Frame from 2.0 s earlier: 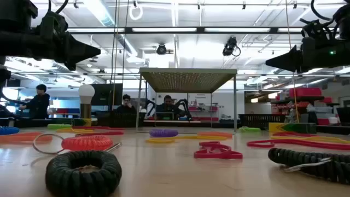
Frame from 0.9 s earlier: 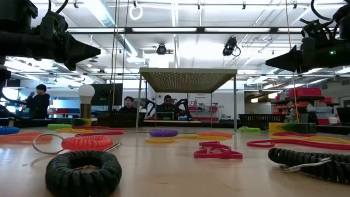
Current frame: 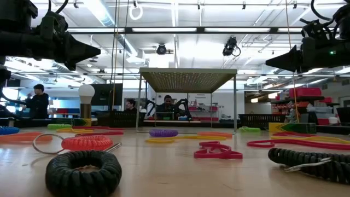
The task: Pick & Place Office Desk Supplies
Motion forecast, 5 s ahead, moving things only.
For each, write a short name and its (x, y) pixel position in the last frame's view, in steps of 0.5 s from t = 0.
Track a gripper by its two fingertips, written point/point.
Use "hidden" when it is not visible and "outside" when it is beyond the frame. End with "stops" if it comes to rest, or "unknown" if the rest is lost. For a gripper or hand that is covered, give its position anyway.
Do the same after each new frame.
robot's left gripper: (100, 53)/(100, 53) (100, 53)/(100, 53) (100, 45)/(100, 45) (99, 32)/(99, 32) (99, 25)/(99, 25) (113, 62)/(113, 62) (119, 98)/(121, 97) (120, 109)/(125, 107) (117, 113)/(118, 113) (110, 106)/(110, 106) (113, 106)/(114, 106)
robot's right gripper: (266, 64)/(266, 64) (266, 64)/(266, 64) (267, 49)/(267, 49) (269, 41)/(270, 41) (268, 47)/(269, 47) (258, 57)/(258, 57) stops

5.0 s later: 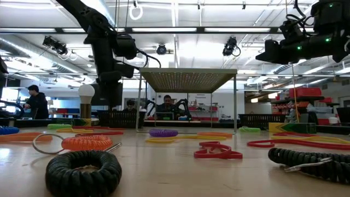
black slotted plastic basket: (122, 119) (122, 119) (119, 117) (139, 98) (163, 76) (176, 68) (182, 71) (185, 71) hidden hidden hidden
robot's left gripper: (113, 106)/(114, 106) (115, 110)/(116, 111) (113, 113)/(113, 113) (120, 73)/(120, 73) (159, 57)/(159, 57) (174, 68)/(174, 69) (174, 68)/(175, 68) (177, 70)/(177, 70) (178, 70)/(178, 70) (179, 69)/(181, 69) (168, 57)/(169, 56)

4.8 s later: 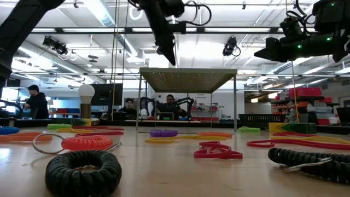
black slotted plastic basket: (262, 121) (262, 121) (262, 121) (262, 121) (263, 120) (264, 119) (264, 119) (264, 119) (264, 119) (266, 117) (269, 113)
robot's left gripper: (172, 62)/(173, 63) (156, 55)/(156, 55) (142, 60)/(143, 60) (136, 70)/(137, 70) stops
robot's right gripper: (254, 55)/(254, 55) (254, 65)/(254, 65) (258, 81)/(258, 81) (254, 105)/(256, 105) (255, 116)/(259, 116) (258, 115)/(259, 115) (263, 117)/(265, 115) (266, 117)/(266, 116) (262, 107)/(263, 107) (262, 117)/(264, 115) (269, 115)/(269, 115)

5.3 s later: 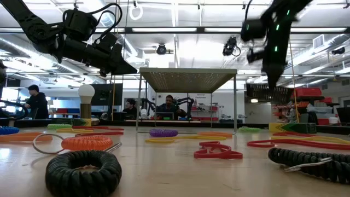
black slotted plastic basket: (269, 94) (229, 54) (189, 61) (188, 65) stops
robot's right gripper: (270, 88)/(270, 88) (231, 49)/(231, 49) (194, 59)/(194, 59) (193, 63)/(193, 63) (190, 63)/(190, 62) (190, 63)/(190, 62) (188, 62)/(188, 62) (190, 63)/(190, 62) (190, 63)/(190, 61) (190, 63)/(190, 61) (190, 53)/(189, 51)

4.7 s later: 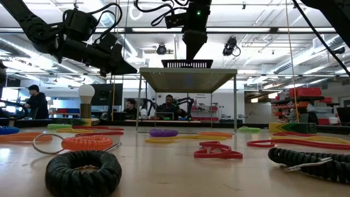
robot's left gripper: (136, 71)/(136, 71) (136, 71)/(136, 71) (136, 71)/(136, 71) (136, 71)/(136, 71) (138, 61)/(138, 61) (146, 37)/(146, 36) (176, 1)/(176, 1) (121, 25)/(121, 22) (8, 60)/outside outside outside
robot's right gripper: (189, 63)/(189, 61) (192, 40)/(193, 38) (216, 33)/(216, 33) (234, 23)/(234, 24) (235, 21)/(235, 22) (237, 33)/(236, 33) (242, 38)/(242, 38) (249, 31)/(248, 31) (249, 33)/(249, 33) stops

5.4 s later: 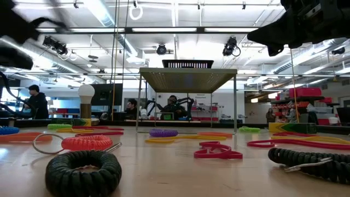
black slotted plastic basket: hidden (92, 27) (134, 35) (176, 42) (182, 46) (183, 53) (185, 57) (186, 54) (186, 54) (188, 55) (191, 55)
robot's left gripper: outside (91, 37)/(91, 36) (144, 48)/(145, 46) (154, 47)/(156, 46) (151, 53)/(153, 51) (152, 52)/(154, 50) (153, 51)/(156, 47) (151, 44)/(154, 40) (145, 51)/(145, 51) (155, 57)/(155, 57) (157, 58)/(158, 58)

